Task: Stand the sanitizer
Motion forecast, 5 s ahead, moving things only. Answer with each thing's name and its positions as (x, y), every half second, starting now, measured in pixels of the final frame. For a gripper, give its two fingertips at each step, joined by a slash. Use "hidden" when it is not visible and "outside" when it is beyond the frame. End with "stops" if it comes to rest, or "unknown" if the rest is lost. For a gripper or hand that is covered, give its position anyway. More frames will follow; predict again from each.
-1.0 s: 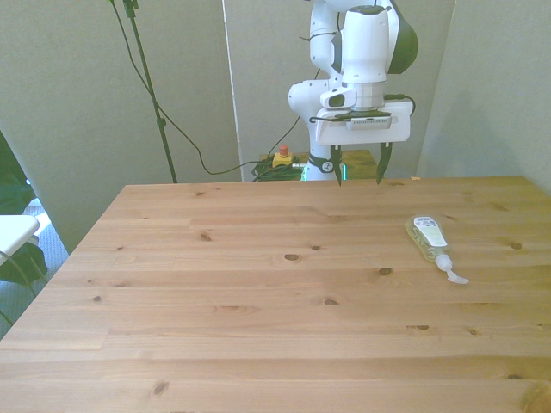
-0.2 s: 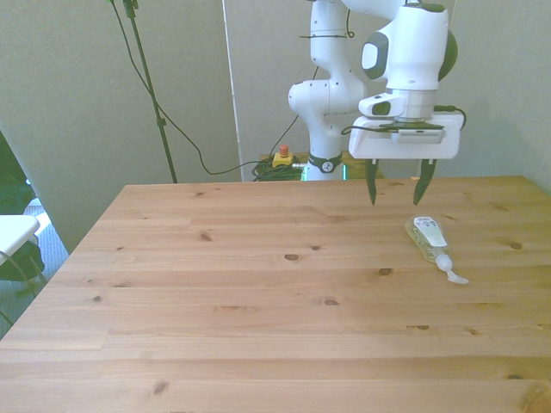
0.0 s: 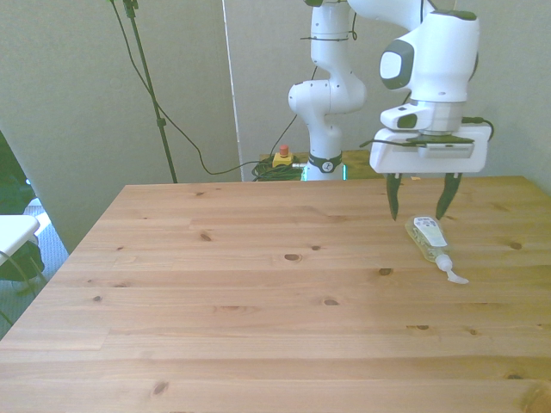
clear sanitizer pump bottle: (432, 244) (432, 244) (432, 244) (432, 244) (428, 245) (426, 250) (428, 250) (419, 261) (402, 278) stops
robot gripper with black fingers: (395, 220)/(437, 220) (424, 257)/(467, 256) (423, 276)/(465, 276) (420, 277)/(455, 277) (425, 280)/(443, 279) (430, 286)/(439, 283) (434, 255)/(445, 256) (419, 245)/(430, 248) (400, 249)/(412, 252) (402, 251)/(418, 257) (403, 249)/(431, 259)

